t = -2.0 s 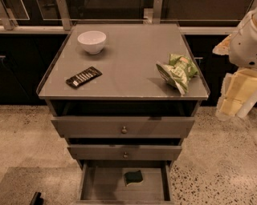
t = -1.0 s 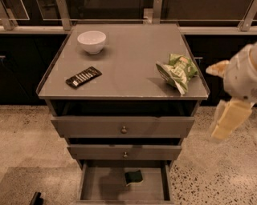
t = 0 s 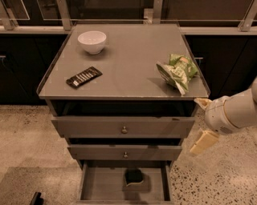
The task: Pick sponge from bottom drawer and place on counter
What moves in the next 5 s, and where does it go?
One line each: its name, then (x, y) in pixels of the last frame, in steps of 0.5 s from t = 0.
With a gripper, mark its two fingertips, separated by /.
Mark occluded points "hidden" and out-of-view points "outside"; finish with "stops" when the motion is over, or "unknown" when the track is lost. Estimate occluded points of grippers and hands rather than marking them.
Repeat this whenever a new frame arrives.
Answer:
robot gripper with yellow fingers: (194, 100)/(192, 154) (188, 117)/(183, 166) (182, 134)/(173, 177) (176, 143)/(164, 182) (174, 148)/(162, 184) (175, 153)/(160, 187) (173, 160)/(157, 191) (172, 162)/(156, 193) (168, 166)/(152, 194) (162, 172)/(147, 195) (161, 174)/(146, 196)

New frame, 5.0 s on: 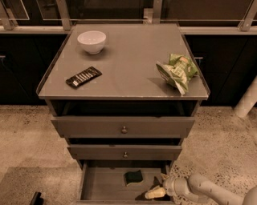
green and yellow sponge: (133, 178) (133, 178) (133, 178) (133, 178) (133, 178) (133, 178) (133, 178) (134, 177) (134, 177) (134, 175) (136, 171)
robot gripper with yellow fingers: (161, 174)/(146, 196) (156, 171)/(141, 195) (148, 167)/(136, 192) (149, 167)/(136, 192) (147, 168)/(134, 193) (143, 167)/(129, 191) (140, 167)/(125, 191) (140, 167)/(125, 190) (140, 167)/(126, 184) (139, 167)/(128, 180) (139, 167)/(131, 176)

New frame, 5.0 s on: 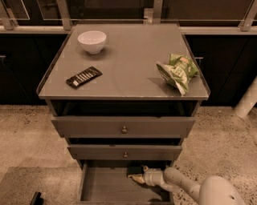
green and yellow sponge: (136, 171) (141, 172) (144, 176) (146, 177) (147, 177) (148, 174) (153, 166) (152, 170) (151, 171) (144, 166) (139, 156)
robot gripper with yellow fingers: (139, 167)/(131, 176) (143, 168)/(137, 178) (147, 172)/(142, 182) (150, 172)/(145, 182) (151, 172)/(146, 183) (151, 168)/(146, 180) (156, 159)/(150, 174) (155, 162)/(149, 179) (153, 163)/(147, 180) (147, 156)/(141, 176) (141, 145)/(137, 167)

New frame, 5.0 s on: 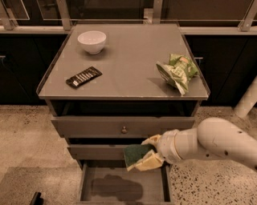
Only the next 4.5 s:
green and yellow sponge: (139, 156) (139, 151) (137, 147) (127, 125) (116, 102) (115, 82) (113, 71) (114, 71) (114, 71) (114, 69)
robot gripper with yellow fingers: (141, 145)/(137, 167) (141, 139)/(135, 162) (138, 135)/(134, 159) (127, 112)/(127, 136) (116, 88)/(118, 112) (114, 70)/(117, 92) (112, 60)/(115, 80) (114, 60)/(116, 80) (114, 60)/(116, 80) (114, 56)/(114, 78)

